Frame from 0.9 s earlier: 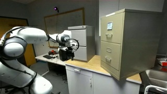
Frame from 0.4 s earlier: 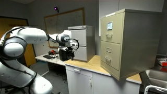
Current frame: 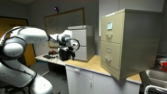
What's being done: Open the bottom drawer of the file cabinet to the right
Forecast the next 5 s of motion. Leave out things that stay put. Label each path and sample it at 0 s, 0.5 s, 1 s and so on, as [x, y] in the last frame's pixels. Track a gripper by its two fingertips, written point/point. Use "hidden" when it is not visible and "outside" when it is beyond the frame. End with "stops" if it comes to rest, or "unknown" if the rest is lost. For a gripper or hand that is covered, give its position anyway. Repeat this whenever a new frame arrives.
beige metal drawer: [120, 55] [120, 55] [120, 55] [120, 55] [120, 55] [120, 55] [120, 55] [119, 55] [119, 55] [116, 56] [114, 57]
gripper: [73, 60]/[70, 58] [82, 59]/[78, 56] [90, 56]/[88, 52] [97, 55]/[96, 50] [102, 58]/[102, 52] [105, 60]/[106, 54] [106, 63]/[107, 57] [107, 62]/[108, 59] [108, 61]/[108, 59] [107, 61]/[107, 60] [102, 63]/[102, 61]

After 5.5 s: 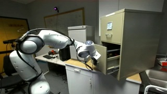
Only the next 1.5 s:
beige metal drawer: [111, 57] [108, 58] [104, 59] [102, 60]
gripper: [96, 64]/[96, 63] [89, 66]/[89, 65] [86, 70]/[85, 66] [87, 60]/[85, 55]

